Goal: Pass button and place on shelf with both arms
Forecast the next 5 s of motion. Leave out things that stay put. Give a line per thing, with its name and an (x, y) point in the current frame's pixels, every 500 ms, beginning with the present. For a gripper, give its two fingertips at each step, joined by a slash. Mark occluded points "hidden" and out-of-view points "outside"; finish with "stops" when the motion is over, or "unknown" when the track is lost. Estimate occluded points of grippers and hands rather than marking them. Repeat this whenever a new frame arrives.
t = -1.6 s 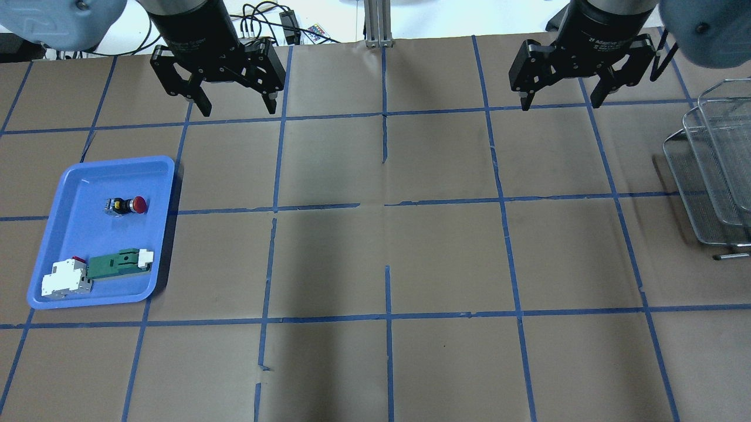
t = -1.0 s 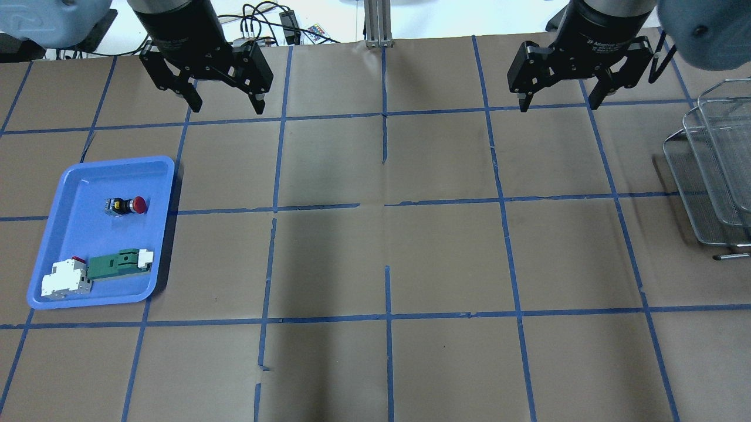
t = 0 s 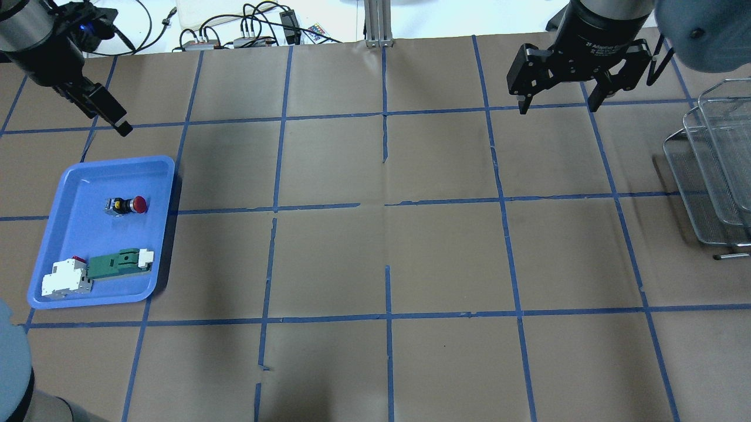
red push button: (126, 205) (126, 205) (126, 205) (126, 205) (126, 205) (150, 186) (214, 157) (301, 141) (379, 122) (430, 117) (480, 119)
robot's left gripper: (96, 117)/(127, 133) (105, 157)/(115, 184) (120, 177)/(116, 209) (123, 192)/(118, 221) (122, 203)/(120, 215) (149, 183)/(146, 195) (233, 150)/(231, 163) (314, 138)/(316, 150) (374, 123)/(376, 136) (445, 109)/(446, 124) (493, 122)/(493, 140)
robot's right gripper: (526, 110)/(590, 108) (525, 110)/(590, 108) (526, 111)/(590, 109) (526, 111)/(590, 109) (526, 112)/(590, 110) (524, 110)/(587, 108) (564, 109)/(618, 100) (547, 91)/(585, 78) (547, 125)/(560, 86) (539, 140)/(538, 90) (540, 136)/(537, 83)

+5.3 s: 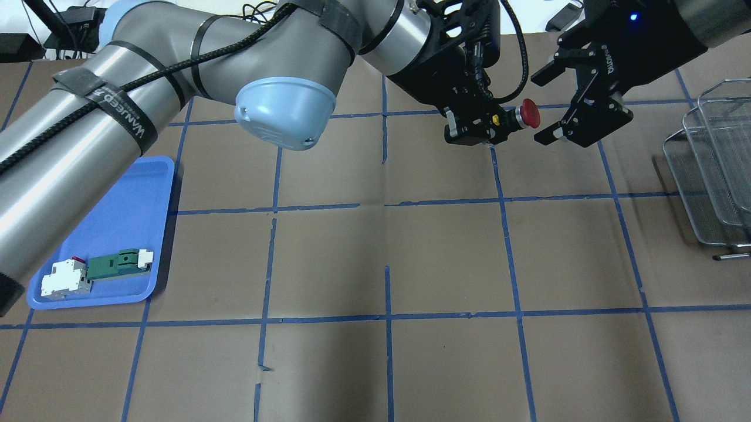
red push button: (512, 120) (518, 122) (520, 122) (520, 122) (521, 121) (519, 125) (517, 130) (520, 130) (603, 111) (712, 105) hidden
robot's left gripper: (505, 122)/(505, 141) (510, 125)/(510, 144) (511, 124)/(511, 144) (511, 124)/(511, 144) (512, 122)/(512, 143) (512, 116)/(513, 138) (504, 92)/(510, 141) (494, 77)/(504, 132) (424, 72)/(450, 116) (327, 70)/(366, 104) (241, 88)/(289, 107)
robot's right gripper: (538, 139)/(534, 85) (533, 149)/(529, 96) (534, 157)/(529, 104) (533, 158)/(528, 105) (524, 149)/(521, 117) (524, 149)/(520, 118) (522, 148)/(519, 123) (526, 144)/(523, 122) (606, 121)/(605, 103) (731, 102)/(733, 84) outside

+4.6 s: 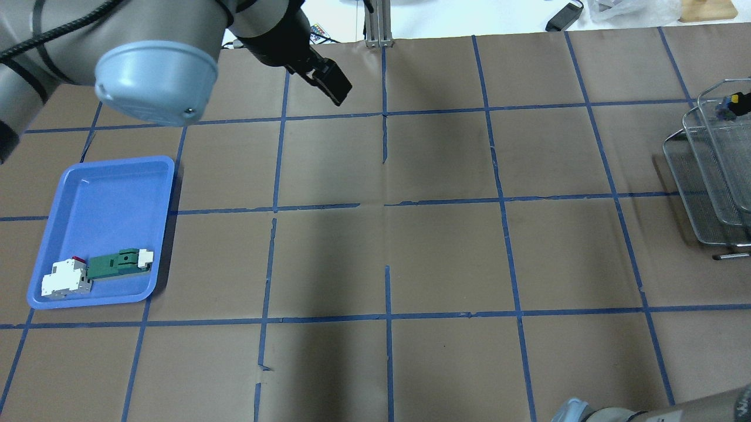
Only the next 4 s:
robot's left gripper: (301, 71)/(344, 100) (231, 100)/(281, 116) (201, 140)/(255, 152) (194, 153)/(251, 161) (196, 138)/(254, 145) (199, 125)/(256, 132) stops
robot's right gripper: outside outside outside outside outside (718, 135)/(741, 93) (599, 129)/(640, 91) (547, 117)/(601, 93) (537, 103)/(596, 94)

